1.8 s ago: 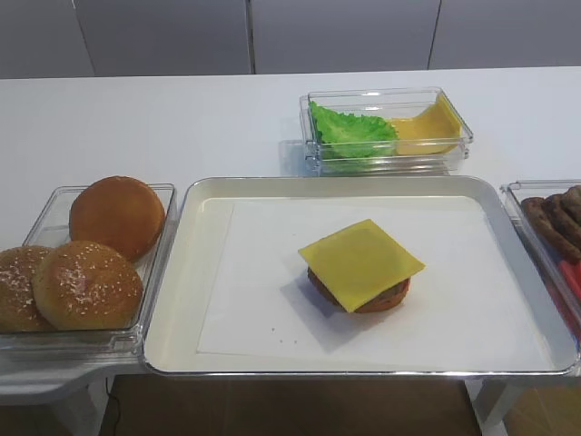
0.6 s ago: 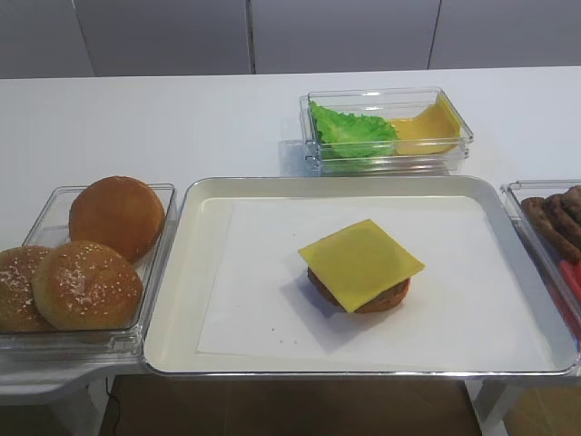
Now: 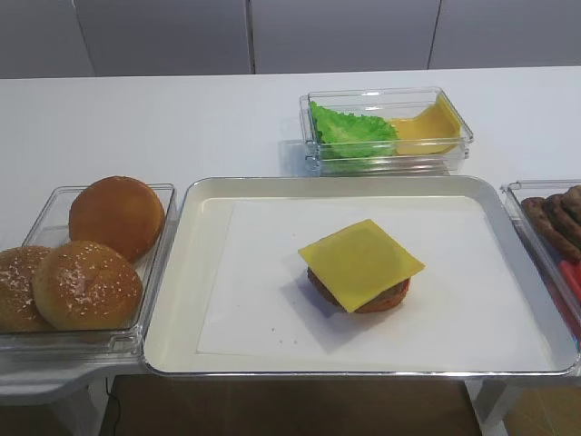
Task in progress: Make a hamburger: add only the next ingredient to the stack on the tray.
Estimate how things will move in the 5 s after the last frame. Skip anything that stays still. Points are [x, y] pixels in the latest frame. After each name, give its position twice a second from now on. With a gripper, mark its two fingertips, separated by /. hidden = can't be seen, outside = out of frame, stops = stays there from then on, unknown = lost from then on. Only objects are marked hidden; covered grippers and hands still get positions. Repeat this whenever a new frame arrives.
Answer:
sesame top bun: [18, 290] [18, 290] [18, 290] [18, 290] [18, 290] [19, 290] [22, 290] [30, 289] [38, 287] [36, 273] [29, 254]
sesame top bun: [87, 286] [87, 286] [87, 286] [87, 286] [87, 286] [87, 286] [89, 286] [94, 287] [97, 285] [99, 284] [101, 283]
robot's left gripper: outside outside outside outside outside/[11, 263] outside/[11, 260] outside/[15, 268] outside/[16, 271] [1, 280]/[18, 269] [14, 273]/[27, 264] [5, 248]/[16, 241]

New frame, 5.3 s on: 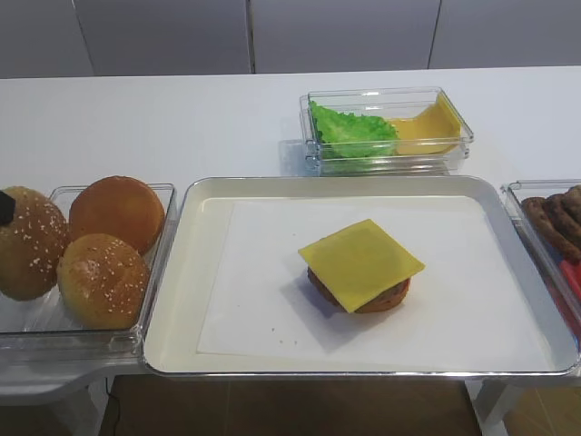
sesame top bun: [25, 243] [44, 196] [101, 163] [215, 153] [332, 173] [377, 217] [374, 233] [392, 229] [394, 229] [389, 226] [379, 233]
sesame top bun: [103, 282] [89, 296] [81, 304] stops
robot's left gripper: outside/[5, 221] outside [42, 144]/[48, 136] [164, 108]/[170, 99] [306, 155]/[313, 148] [351, 201]/[357, 195] [349, 217]/[355, 212] [370, 185]/[376, 179] [374, 217]/[380, 211] [365, 208]/[371, 202] [356, 217]/[362, 212]

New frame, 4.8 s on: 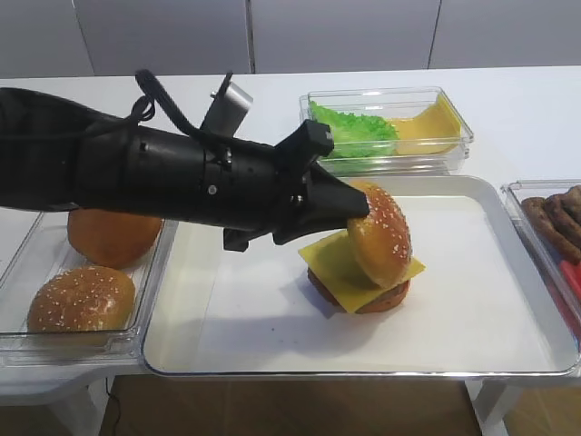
sesame top bun: [379, 233] [378, 233] [368, 236] [359, 240] [356, 243] [358, 245] [360, 247] [362, 252] [358, 257] [356, 261] [362, 260]
robot's left gripper: [357, 216]/[363, 211] [353, 216]/[359, 211] [337, 225]/[366, 200] [329, 233]/[368, 202] [317, 238]/[361, 211] [327, 252]/[373, 226] [316, 248]/[363, 224] [321, 265]/[369, 244] [311, 274]/[360, 254] [304, 280]/[353, 261] [311, 275]/[359, 250]

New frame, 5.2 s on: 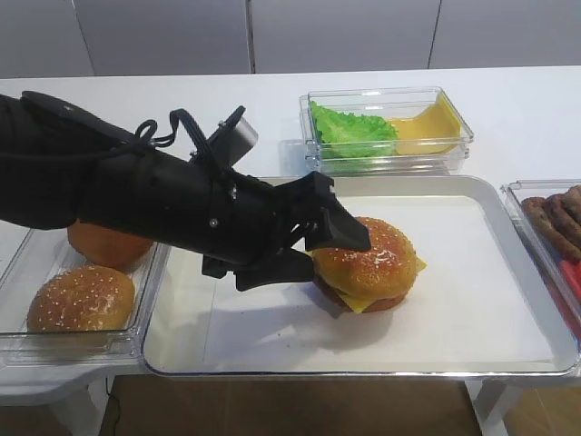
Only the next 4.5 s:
robot's left gripper: [314, 273]/[361, 246] [312, 268]/[359, 241] [280, 224]/[325, 197] [165, 185]/[209, 164] outside/[17, 198] outside outside stops

